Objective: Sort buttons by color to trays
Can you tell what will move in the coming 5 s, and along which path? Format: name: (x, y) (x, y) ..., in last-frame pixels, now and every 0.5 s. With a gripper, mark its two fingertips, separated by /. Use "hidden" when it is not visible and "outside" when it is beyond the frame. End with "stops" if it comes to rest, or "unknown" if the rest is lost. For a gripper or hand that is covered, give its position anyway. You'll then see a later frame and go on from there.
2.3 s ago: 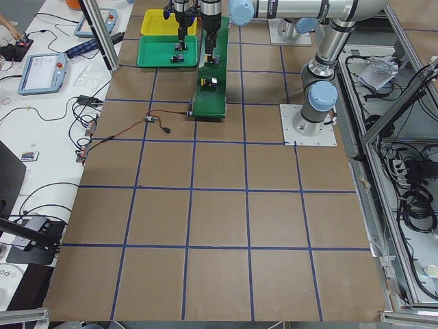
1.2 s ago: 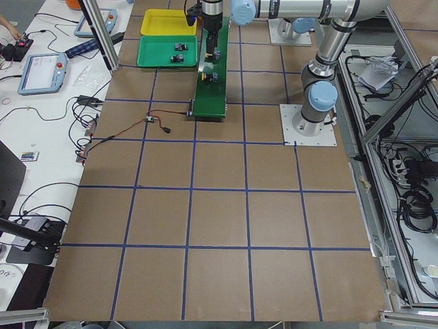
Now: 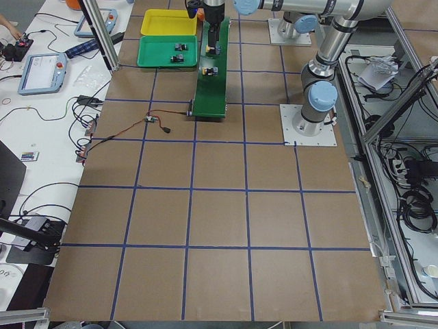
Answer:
yellow-capped push button: (210, 71) (210, 69) (211, 67) (211, 65) (211, 62) (211, 60) (211, 58) (211, 56) (211, 54) (212, 52) (212, 49)
robot's left gripper: (213, 55)/(216, 43) (215, 50)/(216, 37) (213, 50)/(215, 36) (209, 59)/(211, 45) (207, 62)/(208, 48) stops
robot's right gripper: (219, 25)/(222, 16) (215, 38)/(217, 28) (215, 46)/(216, 36) (216, 49)/(217, 41) (214, 43)/(215, 40) (197, 24)/(198, 21) (188, 18)/(189, 15) (188, 20)/(188, 17) (189, 17)/(191, 8) (203, 7)/outside (220, 15)/(218, 6)

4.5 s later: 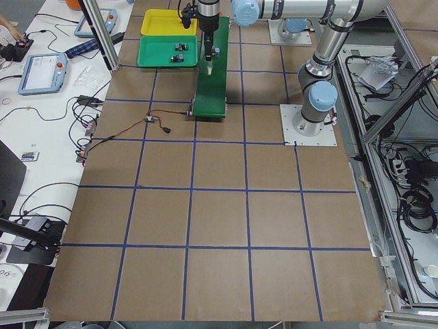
yellow-capped push button: (212, 51) (212, 49) (212, 47) (213, 45) (213, 43) (213, 41) (213, 39) hidden hidden hidden hidden
robot's left gripper: (208, 61)/(209, 47) (209, 62)/(210, 49) (209, 63)/(209, 50) (210, 64)/(211, 50) (218, 60)/(218, 46) (214, 61)/(215, 47) (214, 62)/(214, 49) stops
robot's right gripper: (204, 7)/outside (220, 16)/(219, 7) (220, 27)/(219, 19) (219, 39)/(217, 31) (218, 45)/(217, 36) (218, 48)/(217, 40) (216, 44)/(215, 40) (195, 27)/(195, 23) (184, 25)/(186, 21) (185, 27)/(187, 21) (191, 13)/(194, 5)

